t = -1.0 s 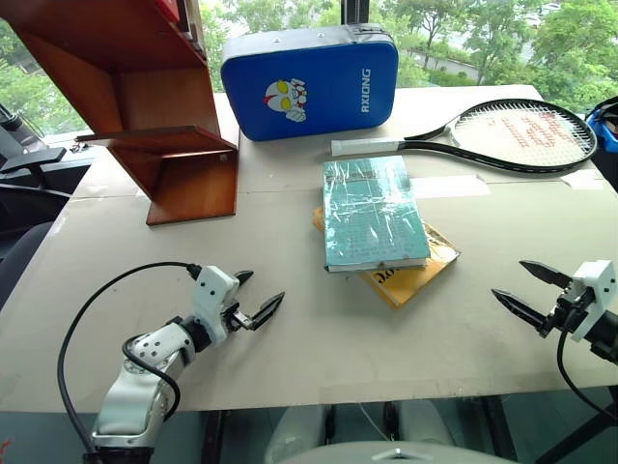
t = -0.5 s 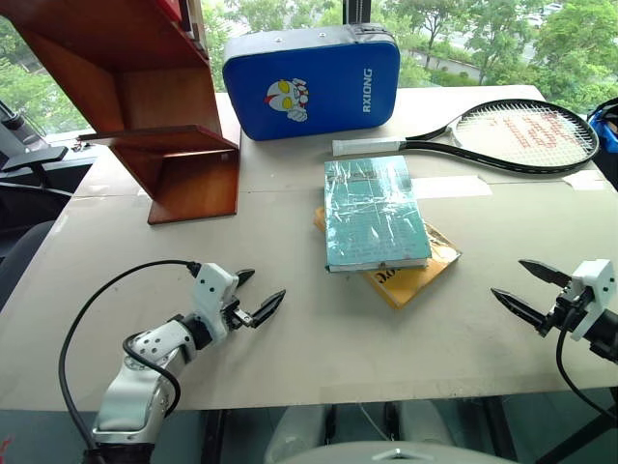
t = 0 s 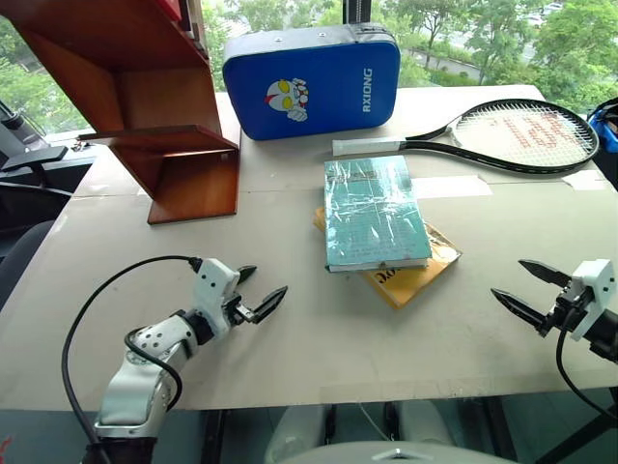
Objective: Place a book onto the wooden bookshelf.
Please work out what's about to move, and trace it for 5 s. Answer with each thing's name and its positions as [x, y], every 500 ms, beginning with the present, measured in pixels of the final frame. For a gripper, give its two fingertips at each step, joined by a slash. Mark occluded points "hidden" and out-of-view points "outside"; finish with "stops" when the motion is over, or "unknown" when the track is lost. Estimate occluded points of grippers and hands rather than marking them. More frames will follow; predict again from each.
teal plastic-wrapped book: [373, 213] [363, 212] [355, 211] [342, 213] [328, 220] [339, 219] [353, 217] [353, 217] [379, 96] [270, 44] [200, 76]
left gripper: [257, 267]/[288, 286] [233, 223]/[259, 255] [222, 213]/[240, 255] [229, 216]/[243, 262] [232, 223]/[248, 265] [258, 248]/[274, 268] [310, 263]/[314, 263] [337, 252]/[342, 245] [324, 169]/[330, 167] [225, 54]/[234, 67] [182, 68]/[191, 82]
right gripper: [519, 261]/[491, 288] [480, 174]/[447, 198] [425, 162]/[412, 169] [382, 176]/[379, 179] [385, 187]/[381, 195] [458, 182]/[447, 209] [505, 216]/[495, 264] [514, 217]/[496, 265] [513, 191]/[495, 236] [510, 128]/[494, 171] [501, 106]/[490, 144]

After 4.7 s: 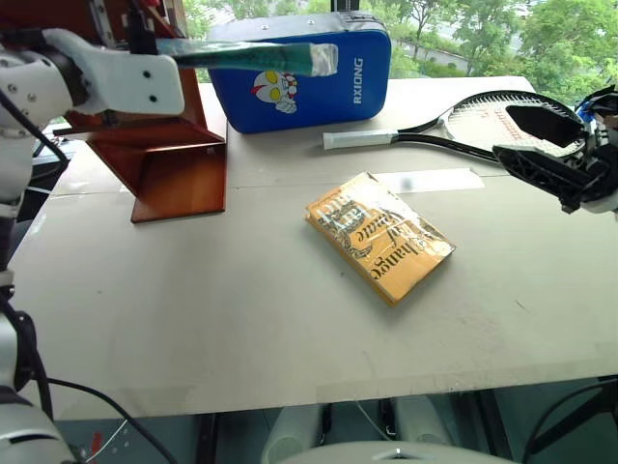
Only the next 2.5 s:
teal plastic-wrapped book: [228, 56] [182, 89] [150, 109] [141, 111] stops
left gripper: [201, 46]/[210, 61] [169, 82]/[177, 95] [142, 104]/[149, 118] [114, 101]/[131, 127] [105, 114]/[155, 173] [264, 262]/[296, 282]
right gripper: [505, 108]/[491, 148] [498, 105]/[488, 142] [493, 102]/[485, 138] [493, 111]/[482, 146] [500, 167]/[483, 197] [507, 260]/[481, 289]

